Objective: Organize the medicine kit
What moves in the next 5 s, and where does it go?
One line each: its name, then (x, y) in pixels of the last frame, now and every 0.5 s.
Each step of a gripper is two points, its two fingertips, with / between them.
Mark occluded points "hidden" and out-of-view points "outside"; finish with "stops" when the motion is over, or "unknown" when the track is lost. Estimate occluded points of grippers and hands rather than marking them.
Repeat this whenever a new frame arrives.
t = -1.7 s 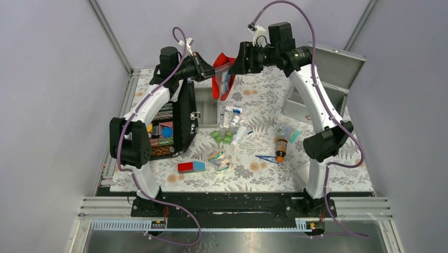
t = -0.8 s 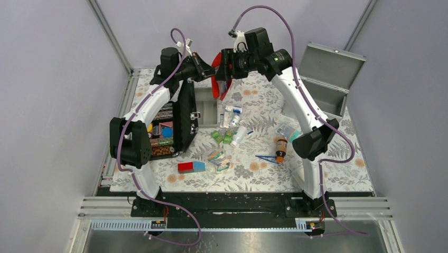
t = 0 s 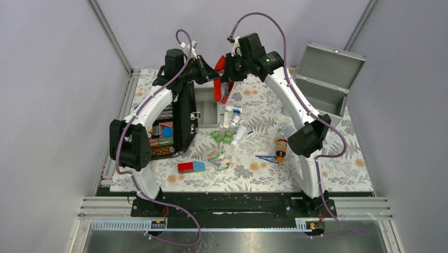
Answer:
blue tweezers: (267, 159) (267, 159) (267, 159) (267, 159) (267, 159) (267, 159) (267, 159) (267, 157) (257, 137) (237, 98) (222, 84)
robot's right gripper: (222, 81)/(223, 81) (227, 80)/(227, 80) (224, 83)/(234, 82) (235, 78)/(249, 72) (265, 140)/(270, 129) (275, 159)/(276, 153) (272, 158)/(272, 151) (273, 157)/(273, 155) (263, 139)/(263, 139) (237, 93)/(237, 93) (221, 91)/(221, 91)

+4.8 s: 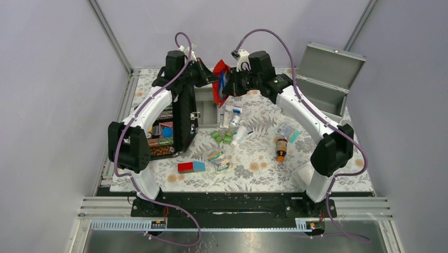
red first aid pouch: (223, 83) (224, 82) (224, 82) (225, 83) (227, 84) (234, 87) (228, 109) (226, 126) (226, 121) (226, 119) (227, 117)
blue tweezers: (222, 85) (223, 84) (225, 83) (226, 83) (228, 85) (234, 91) (226, 112) (221, 128) (223, 125) stops
clear plastic packet: (224, 86) (224, 85) (225, 84) (226, 84) (228, 86) (234, 90) (225, 111) (221, 128) (223, 124) (224, 122) (223, 120)
robot's left gripper: (219, 78)/(219, 78) (219, 78)/(220, 78) (220, 77)/(220, 77) (221, 77)/(221, 77) (221, 78)/(221, 78) (230, 81)/(230, 81) (227, 101)/(227, 101) (226, 119)/(226, 119) (227, 112)/(227, 112) stops
robot's right gripper: (223, 91)/(223, 91) (221, 90)/(221, 90) (226, 88)/(226, 88) (227, 90)/(233, 90) (226, 84)/(237, 82) (256, 78)/(262, 71) (257, 100)/(259, 89) (251, 124)/(248, 110) (246, 128)/(244, 114) (244, 122)/(244, 109) (242, 116)/(243, 109)

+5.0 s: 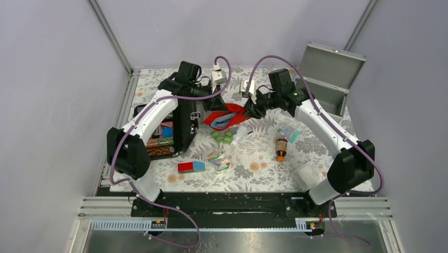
red first aid pouch: (227, 117) (232, 109) (239, 82) (241, 66) (239, 64) (241, 68) (240, 71) (243, 70) (247, 69) (248, 72) (250, 83)
clear plastic packet: (223, 120) (223, 113) (227, 85) (231, 66) (228, 60) hidden hidden hidden hidden hidden hidden
robot's left gripper: (228, 109)/(228, 109) (222, 90)/(228, 100) (218, 63)/(224, 70) (207, 52)/(210, 57) (211, 65)/(213, 70) (225, 72)/(226, 74) (224, 71)/(226, 74) (226, 75)/(229, 75) (230, 79)/(231, 77) (239, 70)/(239, 71) (222, 62)/(224, 69)
robot's right gripper: (242, 115)/(243, 110) (246, 109)/(246, 109) (257, 81)/(257, 81) (260, 67)/(260, 67) (257, 66)/(257, 66) (256, 68)/(256, 68) (254, 75)/(254, 75) (254, 71)/(254, 71) (253, 66)/(253, 66) (253, 67)/(253, 67) (259, 71)/(259, 71)

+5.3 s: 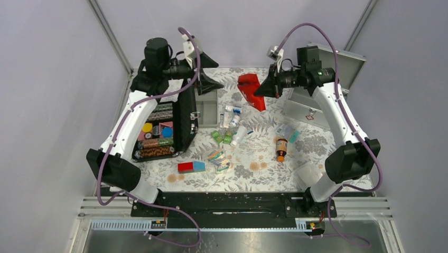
red first aid pouch: (251, 91) (245, 107) (244, 104) (244, 101) (242, 102) (242, 89) (242, 69) (246, 60) (248, 54) (249, 54) (242, 73)
robot's left gripper: (219, 65)/(224, 84) (238, 87)/(237, 109) (238, 99)/(237, 110) (237, 99)/(237, 99) (236, 101)/(236, 102) (234, 91)/(237, 100) (216, 54)/(220, 55) (219, 59)/(220, 57) (227, 60)/(227, 59) (238, 64)/(237, 64) (231, 76)/(231, 76)
robot's right gripper: (254, 93)/(254, 93) (255, 106)/(255, 106) (252, 96)/(252, 96) (250, 100)/(252, 94) (242, 102)/(247, 90) (241, 97)/(241, 97) (247, 68)/(247, 68) (252, 58)/(252, 58) (254, 50)/(254, 50) (255, 51)/(255, 51) (262, 66)/(266, 64)

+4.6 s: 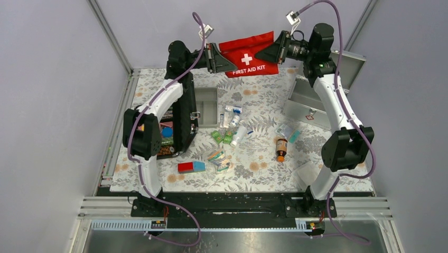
red first aid pouch: (249, 55) (239, 80) (236, 110) (236, 113) (237, 109) (238, 108) (238, 106) (238, 105) (237, 106) (233, 110) (231, 109)
robot's left gripper: (237, 66)/(237, 66) (227, 86)/(228, 86) (220, 108)/(221, 110) (220, 107)/(220, 109) (222, 104)/(222, 106) (216, 88)/(219, 98) (221, 85)/(222, 93) (227, 88)/(227, 94) (227, 92)/(227, 93) (228, 99)/(228, 100) (216, 91)/(216, 92)
robot's right gripper: (254, 56)/(255, 55) (267, 67)/(271, 62) (250, 108)/(250, 94) (246, 122)/(245, 110) (241, 113)/(241, 110) (244, 109)/(244, 109) (244, 108)/(244, 108) (244, 106)/(244, 106) (244, 106)/(244, 106) (243, 100)/(247, 95) (251, 96)/(255, 96)

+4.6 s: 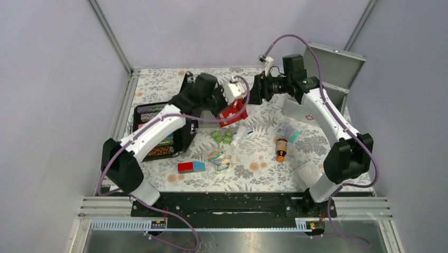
red first aid pouch: (232, 112) (230, 107) (228, 103) (227, 101) (227, 100) (227, 100) (228, 99) (230, 99) (236, 97) stops
robot's left gripper: (227, 105)/(228, 106) (217, 92)/(218, 93) (223, 90)/(224, 91) (222, 93)/(223, 94) (223, 93)/(223, 94) (223, 91)/(224, 92) (221, 87)/(222, 88) (224, 90)/(226, 92) (230, 93)/(233, 98) (234, 93)/(234, 93) (230, 95)/(230, 95)
robot's right gripper: (243, 101)/(248, 98) (248, 93)/(252, 93) (235, 92)/(237, 93) (229, 88)/(230, 89) (228, 87)/(230, 88) (226, 89)/(227, 89) (227, 89)/(227, 89) (228, 92)/(228, 92) (229, 94)/(229, 94) stops

